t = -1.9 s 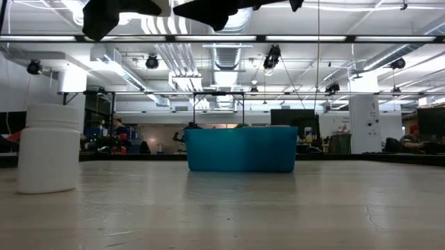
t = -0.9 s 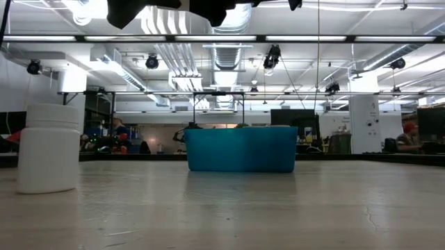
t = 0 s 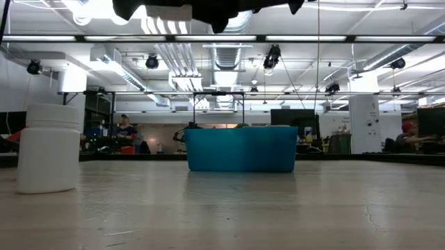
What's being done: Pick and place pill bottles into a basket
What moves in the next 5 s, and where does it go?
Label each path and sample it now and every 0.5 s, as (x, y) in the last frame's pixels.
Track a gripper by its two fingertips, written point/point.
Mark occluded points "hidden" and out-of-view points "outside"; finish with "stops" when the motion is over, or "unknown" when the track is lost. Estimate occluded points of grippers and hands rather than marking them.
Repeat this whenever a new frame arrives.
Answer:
white pill bottle: (169, 9) (177, 21) (179, 1) (179, 0) hidden (179, 0) (179, 0) hidden hidden hidden hidden
robot's left gripper: outside/(181, 3) outside outside outside outside outside outside outside outside outside outside
robot's right gripper: outside/(174, 9) (182, 17)/(181, 23) outside outside outside outside outside outside outside outside outside

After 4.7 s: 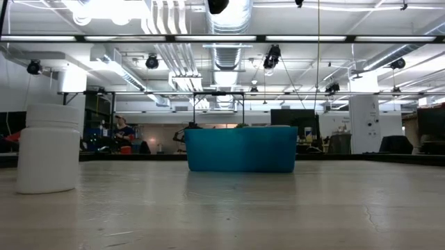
white pill bottle: hidden hidden (183, 0) (190, 19) (200, 43) (201, 85) (213, 108) (216, 117) (215, 124) (215, 131) hidden
robot's left gripper: outside outside outside (188, 18)/(191, 23) (201, 45)/(201, 43) (200, 88)/(198, 88) (221, 108)/(217, 110) (221, 105)/(216, 107) (224, 124)/(218, 127) (219, 133)/(212, 136) (217, 136)/(210, 139)
robot's right gripper: outside outside (230, 6)/(224, 18) (253, 50)/(247, 56) (268, 71)/(268, 69) (277, 54)/(282, 52) (278, 58)/(282, 55) (281, 61)/(285, 56) (281, 58)/(285, 52) stops

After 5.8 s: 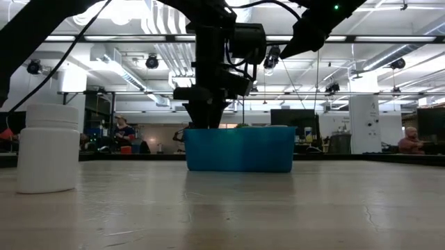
robot's left gripper: (218, 136)/(210, 141) (218, 127)/(211, 132) (215, 101)/(209, 107) (198, 62)/(193, 65) (175, 33)/(156, 26) outside (102, 37)/(39, 8) (60, 34)/outside (26, 48)/outside (5, 100)/outside (7, 113)/outside
robot's right gripper: (280, 58)/(285, 52) (281, 58)/(285, 53) (284, 51)/(288, 46) (286, 52)/(289, 48) (286, 50)/(288, 47) (285, 49)/(288, 46) (283, 47)/(285, 45) stops

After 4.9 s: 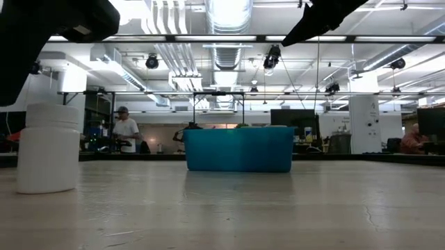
white pill bottle: hidden hidden hidden hidden hidden (32, 30) (141, 30) (184, 57) (207, 85) (205, 112) (204, 128)
robot's left gripper: (7, 112)/outside (5, 128)/outside (4, 148)/outside outside outside (68, 34)/(11, 13) (163, 33)/(142, 25) (196, 63)/(186, 60) (219, 88)/(212, 87) (218, 117)/(211, 119) (218, 121)/(211, 123)

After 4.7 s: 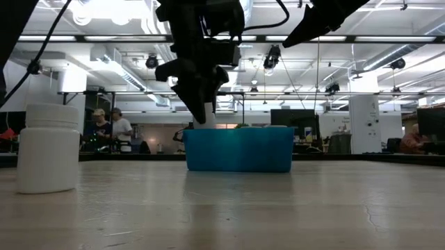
white pill bottle: (204, 123) (204, 131) (202, 143) (201, 145) hidden hidden hidden hidden hidden hidden hidden
robot's left gripper: (218, 121)/(211, 123) (217, 129)/(210, 131) (214, 146)/(206, 149) (215, 144)/(206, 147) (217, 143)/(205, 147) (224, 133)/(213, 136) (226, 107)/(215, 110) (215, 101)/(201, 103) (186, 104)/(164, 105) (154, 96)/(122, 94) (121, 90)/(74, 77)

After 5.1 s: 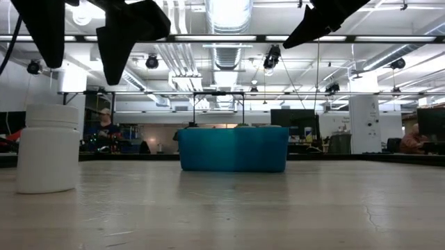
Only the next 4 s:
white pill bottle: (49, 149) (49, 149) (49, 149) (50, 149) (76, 135) (133, 102) (174, 91) (198, 97) (217, 99)
robot's left gripper: (120, 89)/(69, 75) (97, 122)/(35, 114) (94, 148)/(31, 149) (79, 167)/(40, 171) (88, 157)/(52, 159) (152, 106)/(133, 103) (189, 95)/(178, 92) (209, 108)/(202, 107) (228, 107)/(222, 106)

